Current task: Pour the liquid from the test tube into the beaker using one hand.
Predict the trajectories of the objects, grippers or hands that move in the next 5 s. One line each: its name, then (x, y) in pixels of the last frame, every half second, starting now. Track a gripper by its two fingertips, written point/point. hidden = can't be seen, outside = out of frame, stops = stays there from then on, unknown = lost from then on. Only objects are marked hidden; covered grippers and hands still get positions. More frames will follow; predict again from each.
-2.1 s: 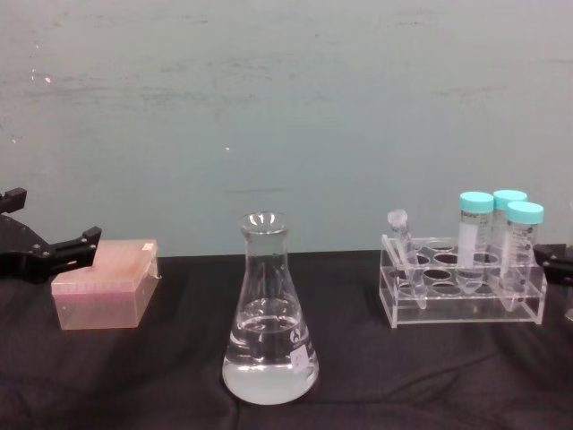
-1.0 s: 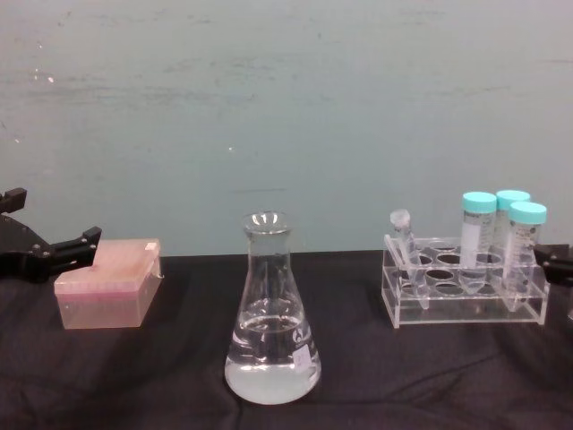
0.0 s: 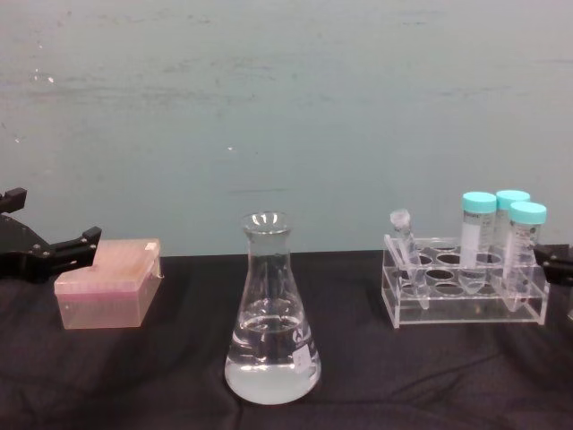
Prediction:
right black gripper: (538, 253)/(571, 210) (538, 253)/(571, 210) (538, 253)/(571, 210) (538, 253)/(571, 210) (538, 253)/(571, 210) (538, 253)/(571, 210) (537, 247)/(571, 204) (495, 218)/(552, 174) (416, 184)/(475, 140) (372, 206)/(427, 165) (366, 238)/(418, 196)

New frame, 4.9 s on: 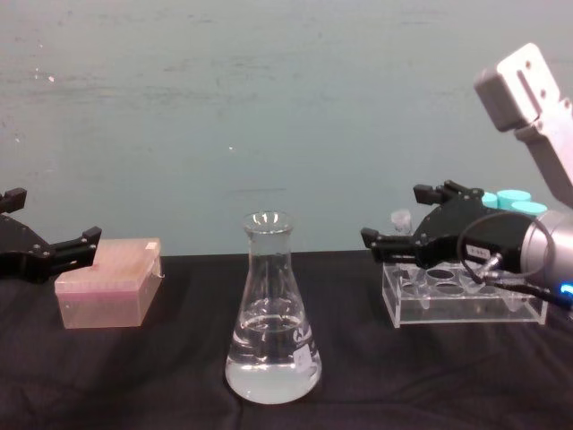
small clear test tube: (409, 259) (409, 259) (409, 259) (409, 259) (409, 259) (409, 259) (406, 259) (406, 259) (414, 256) (410, 233) (403, 181)
right black gripper: (366, 236)/(418, 193) (364, 248)/(415, 206) (367, 246)/(419, 207) (369, 247)/(422, 208) (371, 245)/(420, 208) (380, 237)/(409, 214) (389, 231)/(406, 219) (389, 231)/(406, 219) (396, 228)/(413, 216) (395, 205)/(412, 193) (389, 151)/(408, 139)

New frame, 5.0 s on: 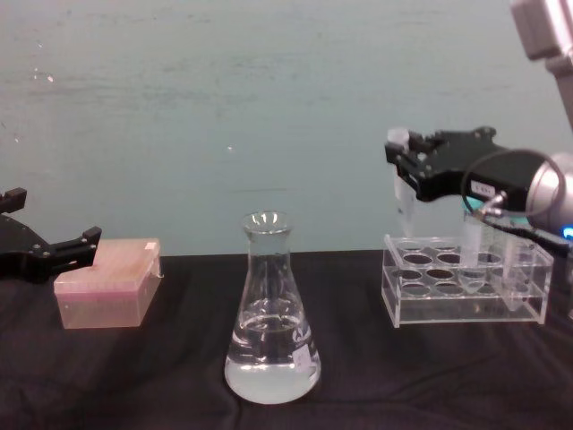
small clear test tube: (403, 181) (374, 176) (346, 172) (342, 174) (339, 177) (332, 174) (325, 170) (322, 170) (316, 174) stops
right black gripper: (389, 151)/(408, 139) (355, 154)/(371, 136) (320, 156)/(334, 133) (314, 164)/(326, 139) (308, 171)/(318, 145) (298, 173)/(307, 146) (288, 174)/(295, 147) (283, 178)/(289, 150) (279, 187)/(282, 159) (280, 193)/(281, 165) (281, 193)/(281, 166)

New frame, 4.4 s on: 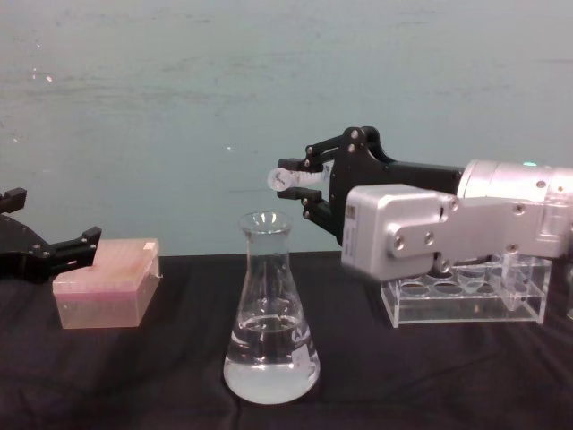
small clear test tube: (317, 176) (317, 174) (318, 173) (317, 171) (315, 170) (316, 168) (318, 165) (320, 161) (322, 157) (352, 127) (398, 141)
right black gripper: (279, 193)/(281, 165) (280, 193)/(281, 166) (281, 193)/(281, 166) (280, 193)/(279, 167) (280, 193)/(278, 166) (282, 192)/(278, 165) (283, 187)/(281, 160) (285, 181)/(284, 154) (286, 175)/(287, 147) (323, 113)/(337, 90) (382, 108)/(403, 94)

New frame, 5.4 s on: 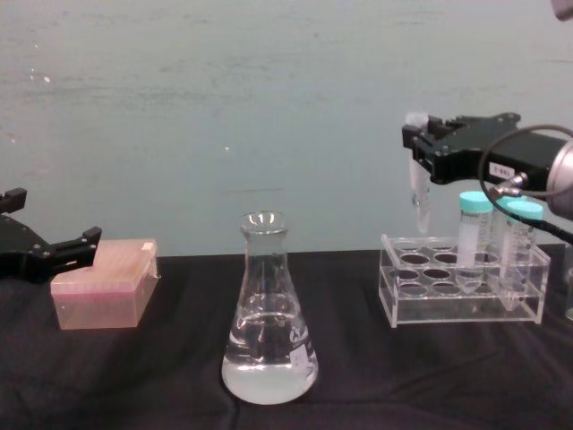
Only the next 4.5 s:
small clear test tube: (420, 172) (429, 187) (423, 196) (418, 210) (421, 225) (420, 251) (418, 257) stops
right black gripper: (406, 136)/(427, 124) (417, 151)/(440, 142) (413, 160)/(434, 151) (407, 175)/(428, 167) (409, 190)/(430, 182) (403, 194)/(433, 182) (391, 197)/(443, 178) stops

